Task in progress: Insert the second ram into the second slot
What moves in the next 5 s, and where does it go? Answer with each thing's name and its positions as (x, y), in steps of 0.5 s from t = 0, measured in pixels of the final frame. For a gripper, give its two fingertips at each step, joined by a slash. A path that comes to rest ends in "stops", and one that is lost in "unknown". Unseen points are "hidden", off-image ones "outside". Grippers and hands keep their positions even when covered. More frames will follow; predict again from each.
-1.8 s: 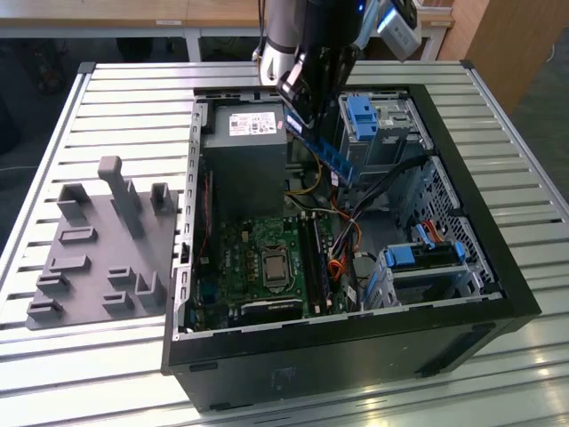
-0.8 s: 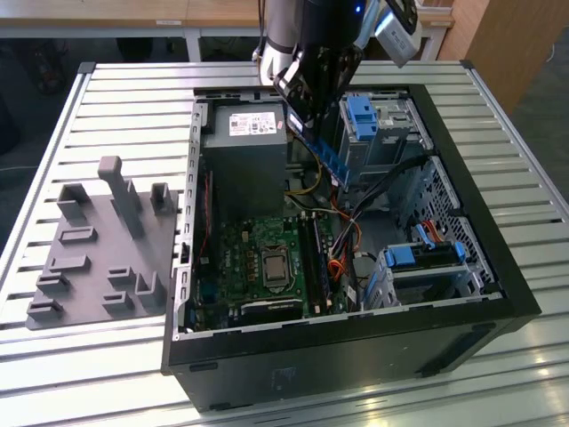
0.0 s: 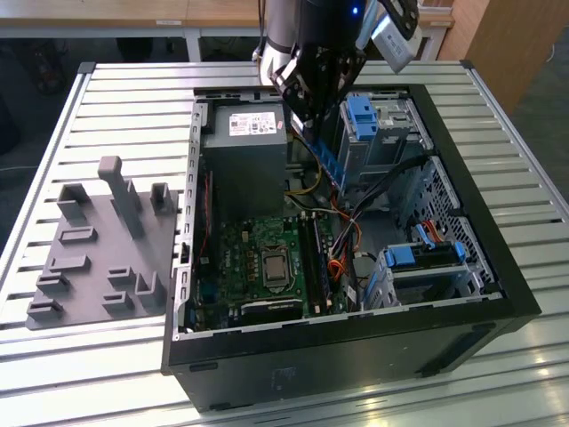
blue RAM stick: (317, 147) (317, 148) (317, 150) (317, 151) (317, 153) (317, 155) (317, 158) (317, 159) stops
black two-finger gripper: (310, 141)/(314, 140) (311, 143)/(314, 141) (311, 144)/(315, 142) (311, 145)/(316, 143) (311, 147)/(316, 145) (312, 149)/(316, 147) (312, 151)/(317, 150) (312, 152)/(317, 151) stops

